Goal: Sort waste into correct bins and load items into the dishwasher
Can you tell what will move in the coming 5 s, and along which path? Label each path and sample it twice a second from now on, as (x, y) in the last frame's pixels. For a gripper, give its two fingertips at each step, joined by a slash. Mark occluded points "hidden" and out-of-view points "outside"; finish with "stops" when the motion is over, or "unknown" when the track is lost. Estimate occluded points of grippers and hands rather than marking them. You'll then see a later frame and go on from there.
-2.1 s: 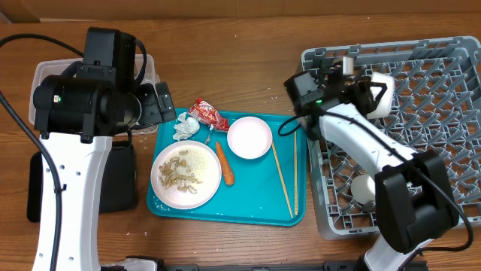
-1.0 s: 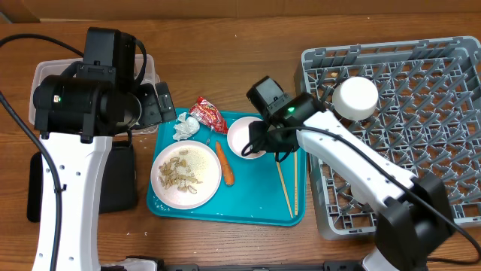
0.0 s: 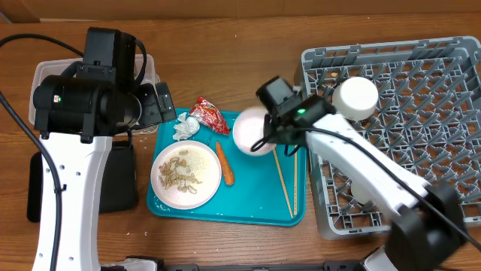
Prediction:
pink bowl: (255, 131) (395, 61) (473, 86) (448, 85) (423, 88) (401, 93) stops
wooden chopstick: (281, 175) (281, 175) (281, 175) (281, 175) (281, 175) (281, 175) (281, 175) (281, 175) (281, 175) (283, 159) (298, 131)
robot's right gripper: (281, 131)/(281, 131) (413, 78)/(413, 78) outside (454, 92)/(454, 92) (415, 86)/(431, 88) (358, 86)/(385, 87) (296, 121)/(321, 123) (274, 176)/(286, 174) (279, 180)/(290, 178) (288, 179)/(288, 179) (321, 121)/(321, 121)

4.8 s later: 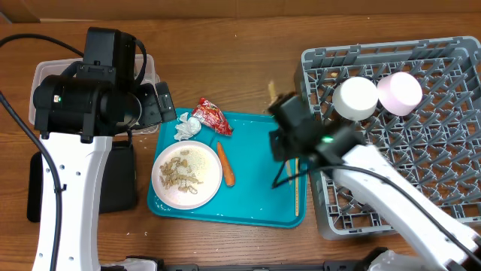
wooden chopstick: (281, 133) (324, 129) (325, 143) stops
wooden chopstick: (297, 172) (297, 172) (297, 172) (297, 172) (291, 174) (302, 164) (313, 154) (325, 145) stops
robot's left gripper: (121, 121)/(167, 107) (121, 121)/(167, 107) (121, 121)/(167, 107) (121, 121)/(167, 107) (121, 121)/(167, 107) (121, 121)/(167, 107) (121, 121)/(167, 107) (121, 121)/(167, 107) (121, 121)/(167, 107) (119, 121)/(166, 107) (156, 115)/(192, 105)
robot's right gripper: (286, 138)/(286, 138) (333, 124)/(333, 124) (285, 144)/(299, 140) (290, 172)/(302, 170) (291, 174)/(292, 174) (283, 141)/(284, 141) (332, 112)/(332, 112) (317, 115)/(338, 113) (354, 116)/(406, 117) (355, 123)/(407, 123) (355, 123)/(407, 123)

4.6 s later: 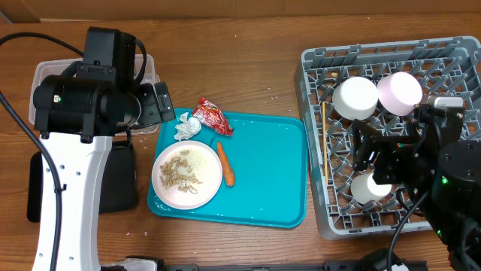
red snack wrapper: (212, 117) (212, 118) (213, 120) (205, 110) (184, 87) (121, 106) (109, 110) (109, 110) (109, 110) (103, 109) (101, 109)
crumpled white napkin: (187, 126) hidden hidden hidden (187, 126) (187, 126) (187, 126) (184, 125) (174, 94) (138, 104) (130, 106)
robot's left gripper: (119, 120)/(165, 107) (169, 115)/(206, 108) (211, 123)/(236, 123) (223, 129)/(223, 129) (179, 82)/(179, 82) (125, 88)/(152, 75) (180, 111)/(207, 109) (186, 128)/(192, 128) (178, 83)/(178, 83) (122, 90)/(144, 83) (210, 133)/(231, 131)

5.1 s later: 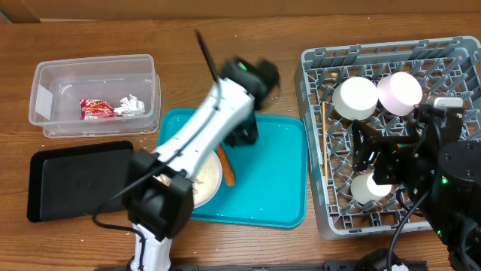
orange carrot: (225, 164) hidden hidden hidden (228, 140) hidden (93, 153) (97, 183) (95, 198) stops
robot's left gripper: (218, 149)/(238, 148) (229, 180)/(245, 178) (225, 183)/(240, 180) (232, 175)/(244, 173) (227, 156)/(235, 154) (147, 115)/(154, 109) (103, 166)/(109, 160) (95, 173)/(116, 152) (177, 154)/(215, 150) (214, 178)/(230, 182) (220, 182)/(221, 182)

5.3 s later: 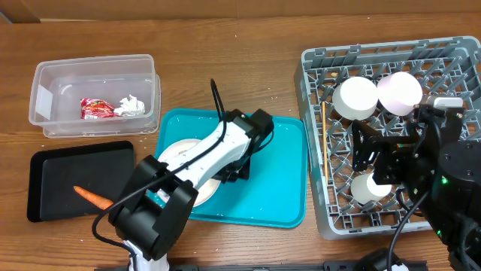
pale pink plate: (189, 173) (147, 166) (98, 154) (89, 143) (89, 151) (87, 151) (82, 148) (88, 138) (115, 130) (216, 81) (295, 85)
rice and peanut shell scraps: (183, 171) (147, 173) (96, 178) (95, 178) (94, 189) (93, 190) (91, 188) (90, 188) (90, 188) stops
robot's left gripper: (220, 177)/(220, 177) (185, 155)/(185, 155) (124, 131)/(125, 131) (108, 120)/(109, 120) (102, 138)/(102, 138) (97, 138)/(97, 138) (97, 142)/(97, 142) (104, 139)/(104, 139) (112, 133)/(112, 133) (210, 89)/(210, 89) (316, 96)/(316, 96)

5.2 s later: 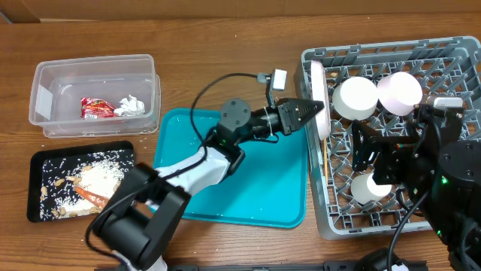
wooden chopstick: (325, 143) (331, 154) stops
wooden chopstick: (325, 145) (331, 156) stops
pale pink plate: (320, 100) (331, 128) (332, 129) stops
robot's left gripper: (322, 105)/(323, 105) (315, 101)/(331, 99) (232, 89)/(266, 83) (122, 128)/(175, 127) (123, 127)/(174, 126) (132, 123)/(181, 123) (141, 120)/(188, 122) (147, 120)/(192, 122) (136, 129)/(184, 130) (79, 180)/(128, 166) (96, 169)/(139, 155)
robot's right gripper: (355, 123)/(407, 124) (355, 123)/(407, 124) (355, 123)/(407, 124) (355, 123)/(407, 124) (366, 136)/(418, 136) (378, 140)/(422, 147) (344, 156)/(380, 159) stops

